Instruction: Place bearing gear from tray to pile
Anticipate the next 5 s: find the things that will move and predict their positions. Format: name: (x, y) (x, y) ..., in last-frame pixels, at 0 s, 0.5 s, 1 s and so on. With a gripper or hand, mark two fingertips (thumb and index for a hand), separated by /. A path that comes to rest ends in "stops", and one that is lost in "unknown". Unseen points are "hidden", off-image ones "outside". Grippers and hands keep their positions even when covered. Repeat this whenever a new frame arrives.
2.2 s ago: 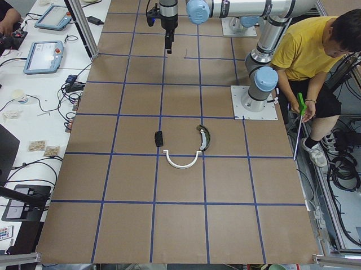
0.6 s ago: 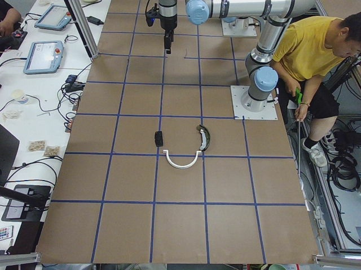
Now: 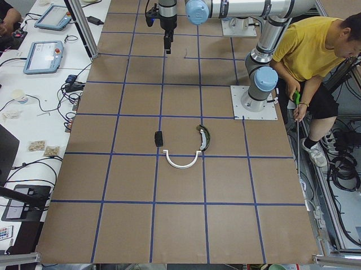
hand on the left: (299, 91)/(293, 100) (297, 96)/(292, 105) (296, 101)/(291, 110) (295, 104)/(290, 112) (295, 105)/(290, 113) (295, 106)/(290, 114) (297, 107)/(292, 115) stops
robot's right gripper: outside outside outside outside outside outside outside (168, 5)/(168, 3) (171, 36)/(171, 34) (177, 58)/(177, 56) (171, 52)/(172, 46)

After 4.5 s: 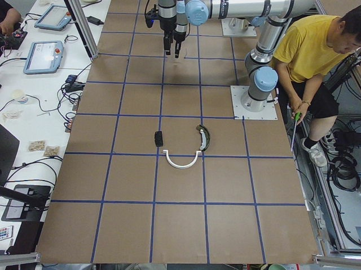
small black bearing gear: (177, 56) (177, 59) (177, 62) (177, 62) (177, 62) (177, 62) (177, 62) (177, 62) (177, 62) (177, 62) (171, 78)
robot's left gripper: (169, 55)/(171, 44) (168, 57)/(171, 46) (167, 57)/(170, 46) (170, 57)/(174, 48) (173, 60)/(177, 51) (175, 65)/(179, 56) (176, 67)/(180, 59) (176, 68)/(179, 60) (177, 68)/(180, 61) (178, 66)/(179, 63) (170, 64)/(171, 61)
robot's right gripper: (177, 59)/(177, 57) (170, 50)/(171, 43) (167, 10)/(166, 2) outside outside outside outside outside outside outside outside

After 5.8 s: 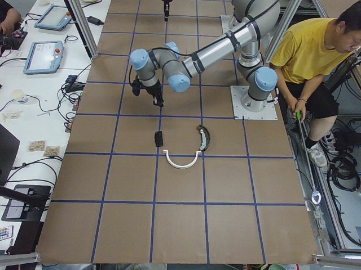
small black bearing gear: (161, 105) (168, 120) (175, 135) (178, 142) stops
hand on the left: (297, 107)/(294, 114) (297, 107)/(294, 114) (297, 107)/(295, 114) (297, 107)/(295, 114) (297, 107)/(295, 114) (297, 107)/(295, 115) (297, 106)/(295, 113) (296, 98)/(296, 106) (296, 90)/(297, 98) (309, 69)/(310, 78) (337, 35)/(335, 42)
hand on the right: (297, 114)/(301, 122) (297, 114)/(302, 122) (298, 115)/(303, 122) (298, 115)/(303, 122) (298, 115)/(303, 122) (298, 115)/(303, 122) (299, 113)/(304, 121) (303, 105)/(306, 111) (307, 96)/(309, 102) (309, 92)/(310, 97) outside
robot's left gripper: (162, 107)/(162, 103) (177, 135)/(176, 132) (178, 144)/(178, 140) (180, 146)/(179, 138) (172, 137)/(170, 123) (152, 98)/(154, 85) (156, 71)/(158, 61) (166, 67)/(169, 58) (169, 69)/(172, 60) (171, 71)/(174, 63) (173, 71)/(175, 65)
robot's right gripper: (166, 22)/(166, 21) (173, 58)/(173, 56) (170, 57)/(171, 51) (165, 14)/(165, 8) outside outside outside outside stops

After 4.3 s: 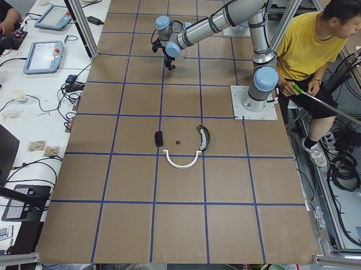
small black bearing gear: (174, 66) (174, 66) (173, 67) (169, 72) (168, 84) (170, 107) (173, 130) (174, 138) stops
hand on the left: (296, 86)/(298, 94) (324, 51)/(323, 59) (350, 20)/(346, 26) outside outside outside outside outside (355, 14)/(353, 25) outside outside
hand on the right: (309, 92)/(310, 97) outside outside outside outside outside (359, 82)/(360, 88) (358, 82)/(360, 88) (357, 82)/(360, 88) (355, 80)/(359, 86) (354, 78)/(358, 85)
robot's left gripper: (170, 70)/(174, 61) (172, 71)/(174, 64) (174, 70)/(175, 67) (173, 70)/(173, 68) (163, 87)/(163, 84) (171, 126)/(171, 122) (174, 139)/(174, 135) (175, 139)/(175, 136) (176, 140)/(176, 135) (176, 141)/(175, 131) (160, 123)/(160, 109)

